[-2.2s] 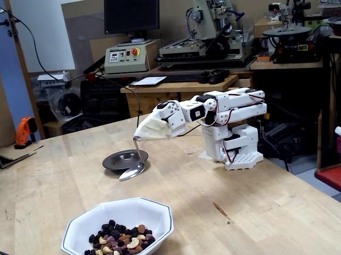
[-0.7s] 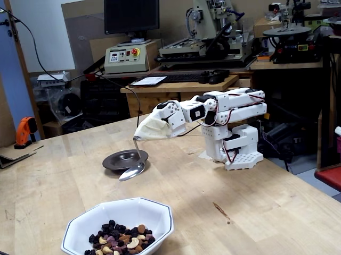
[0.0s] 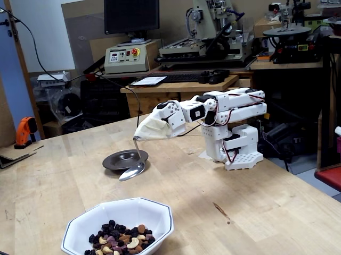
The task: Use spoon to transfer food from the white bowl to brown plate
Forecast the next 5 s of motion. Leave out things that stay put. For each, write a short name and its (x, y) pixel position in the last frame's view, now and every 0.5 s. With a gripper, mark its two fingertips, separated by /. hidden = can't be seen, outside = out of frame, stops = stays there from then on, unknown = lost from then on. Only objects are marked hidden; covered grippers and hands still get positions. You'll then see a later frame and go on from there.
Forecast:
bent metal spoon: (135, 165) (135, 165) (135, 165) (136, 166) (136, 166) (132, 158) (108, 157) (119, 178) (126, 178) (131, 192) (136, 211)
white taped robot gripper: (135, 136)/(136, 140) (135, 136)/(136, 140) (135, 136)/(136, 140) (135, 136)/(137, 140) (135, 136)/(137, 140) (131, 127)/(132, 131) (104, 125)/(106, 130) (116, 145)/(119, 150) (126, 144)/(129, 149) (130, 158)/(132, 162) (132, 177)/(134, 181)

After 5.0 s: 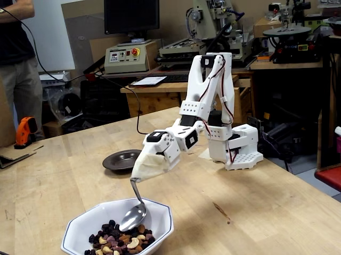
bent metal spoon: (136, 211) (135, 214) (131, 216) (127, 216) (122, 217) (119, 217) (115, 218) (111, 222) (108, 229) stops
white taped robot gripper: (132, 177)/(134, 181) (131, 180)/(133, 184) (128, 181)/(131, 185) (124, 181)/(127, 185) (120, 181)/(123, 185) (123, 185)/(125, 189) (125, 190)/(128, 193) (126, 199)/(129, 202) (123, 208)/(126, 211) stops

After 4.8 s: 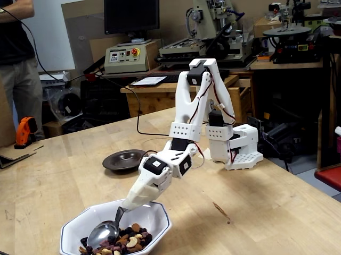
bent metal spoon: (108, 229) (109, 230) (116, 233) (121, 235) (133, 237) (136, 238) (141, 238) (146, 237) (147, 236) (148, 234) (146, 232)
white octagonal bowl: (116, 232) (116, 232) (116, 232) (117, 232) (119, 232) (120, 233) (122, 234) stops
small portion of dried fruit: (113, 247) (114, 247) (120, 249) (125, 250) (133, 251) (136, 252) (141, 253) (146, 253) (146, 253) (145, 252) (142, 247)
white taped robot gripper: (120, 207)/(124, 210) (123, 208)/(126, 211) (129, 209)/(132, 212) (131, 209)/(135, 212) (140, 210)/(143, 213) (141, 209)/(145, 214) (141, 208)/(145, 212) (141, 206)/(145, 210) (141, 205)/(145, 208) (143, 202)/(147, 207) (141, 197)/(144, 201)

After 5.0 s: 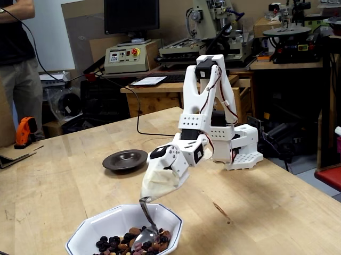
bent metal spoon: (146, 232) (130, 229) (115, 214) (99, 198) (82, 176) (74, 165) (76, 170) (80, 173) (84, 172) (88, 171) (91, 166)
small portion of dried fruit: (142, 247) (124, 244) (107, 227) (90, 210) (71, 187) (60, 175) (63, 179) (69, 182) (74, 181) (79, 180) (82, 175)
white taped robot gripper: (141, 197)/(144, 201) (125, 193)/(128, 197) (113, 177)/(116, 182) (102, 162)/(104, 167) (88, 141)/(89, 146) (81, 131)/(82, 136) (80, 138)/(82, 143) (82, 143)/(84, 147) (85, 143)/(87, 147) (88, 144)/(90, 148) (91, 140)/(93, 143)

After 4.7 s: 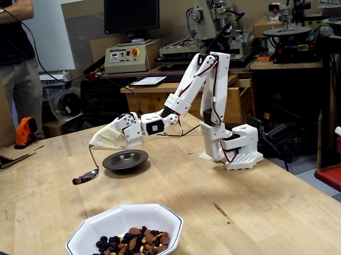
bent metal spoon: (90, 171) (92, 163) (95, 154) (98, 148) (102, 142) (103, 135) (102, 129) (102, 127) (102, 127) (101, 128) (102, 118)
small portion of dried fruit: (80, 180) (83, 171) (85, 162) (88, 155) (92, 147) (93, 141) (92, 134) (92, 132) (92, 132) (92, 133) (95, 123)
white taped robot gripper: (90, 144)/(91, 148) (93, 137)/(94, 141) (96, 129)/(97, 133) (100, 123)/(101, 128) (103, 118)/(105, 122) (105, 112)/(106, 116) (106, 106)/(106, 110) (106, 103)/(107, 108) (106, 104)/(107, 108) (106, 104)/(107, 108) (109, 95)/(109, 99)

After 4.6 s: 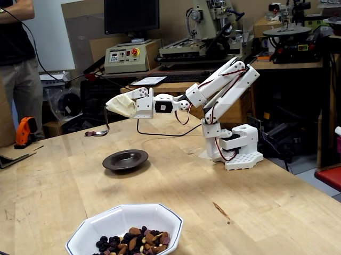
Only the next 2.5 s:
bent metal spoon: (101, 128) (102, 116) (103, 104) (104, 97) (107, 107) (109, 113)
small portion of dried fruit: (92, 133) (96, 121) (100, 108) (103, 100) (107, 110) (109, 116)
white taped robot gripper: (106, 104)/(107, 108) (109, 93)/(109, 97) (112, 82)/(112, 86) (115, 75)/(115, 79) (117, 84)/(116, 88) (118, 90)/(117, 94)

